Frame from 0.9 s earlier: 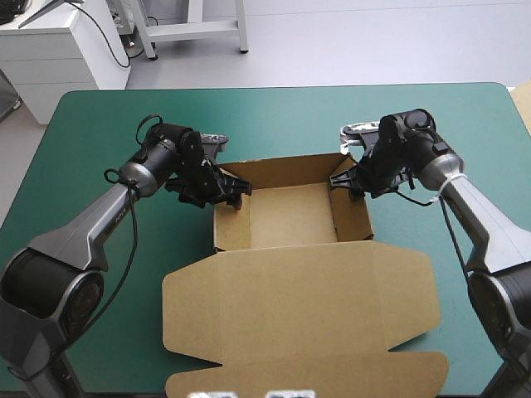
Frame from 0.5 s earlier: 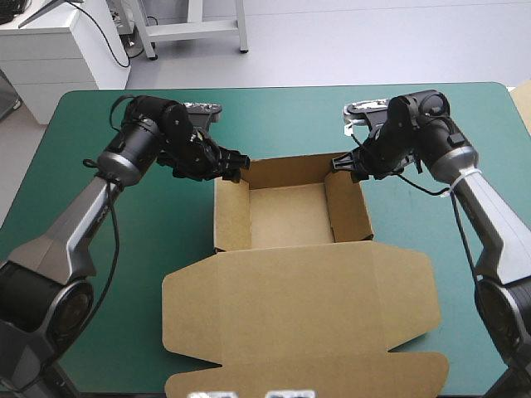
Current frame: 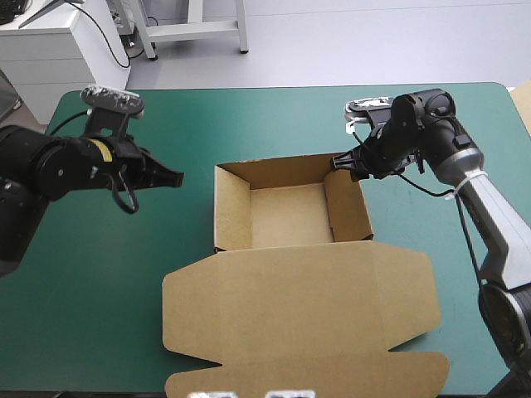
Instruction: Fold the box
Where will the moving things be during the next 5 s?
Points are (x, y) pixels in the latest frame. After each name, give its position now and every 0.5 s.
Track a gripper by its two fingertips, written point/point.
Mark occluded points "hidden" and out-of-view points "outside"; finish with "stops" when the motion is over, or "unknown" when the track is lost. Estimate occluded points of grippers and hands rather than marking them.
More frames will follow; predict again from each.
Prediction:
brown cardboard box: (300, 286) (300, 286) (298, 287) (302, 286) (332, 281) (401, 264) (471, 246) (475, 247) stops
left gripper: (156, 177)/(152, 172) (130, 270)/(127, 266) (115, 313)/(112, 309) (110, 319)/(107, 316) stops
right gripper: (353, 182)/(358, 179) (355, 202)/(362, 199) (350, 210)/(367, 205) (352, 214)/(358, 211) (353, 215)/(358, 211) outside outside outside outside (509, 247)/(523, 240) (467, 301)/(496, 295)

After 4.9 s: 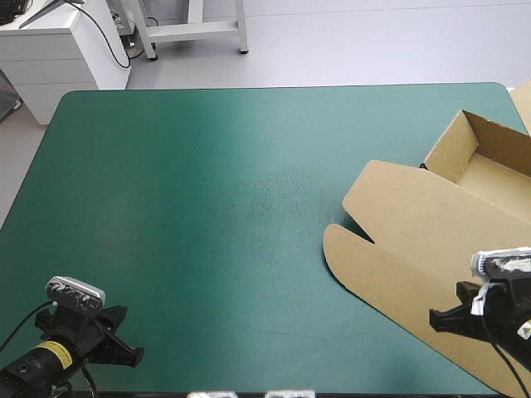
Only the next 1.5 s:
right gripper: (469, 298)/(500, 290) (458, 323)/(468, 319) (455, 327)/(461, 325) (453, 328)/(458, 326)

